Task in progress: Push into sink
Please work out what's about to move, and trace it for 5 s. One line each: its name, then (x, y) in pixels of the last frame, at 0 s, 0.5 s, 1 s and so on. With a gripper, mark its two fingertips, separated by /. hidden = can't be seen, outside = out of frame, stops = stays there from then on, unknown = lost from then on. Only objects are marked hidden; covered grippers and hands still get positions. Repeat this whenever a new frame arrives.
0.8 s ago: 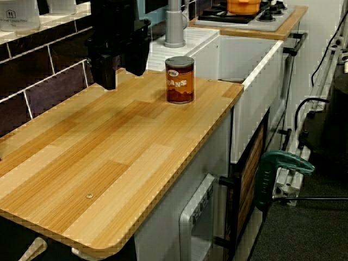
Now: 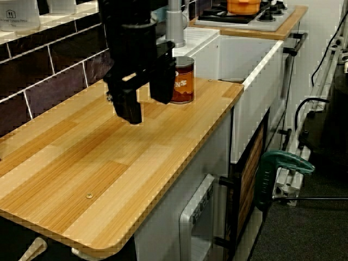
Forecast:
can of beans: (180, 80) (180, 80) (180, 80) (181, 79) (182, 76) (184, 74) (185, 72) (187, 70) (188, 69) (189, 67) (190, 66)
black robot gripper: (135, 123)/(166, 103) (141, 113)/(170, 96) (147, 103)/(175, 90) (155, 96)/(182, 84) (164, 91)/(192, 80) (174, 86)/(202, 75) (178, 84)/(207, 73) (180, 82)/(210, 72) (177, 82)/(206, 72) (166, 84)/(193, 74) (155, 86)/(181, 77)

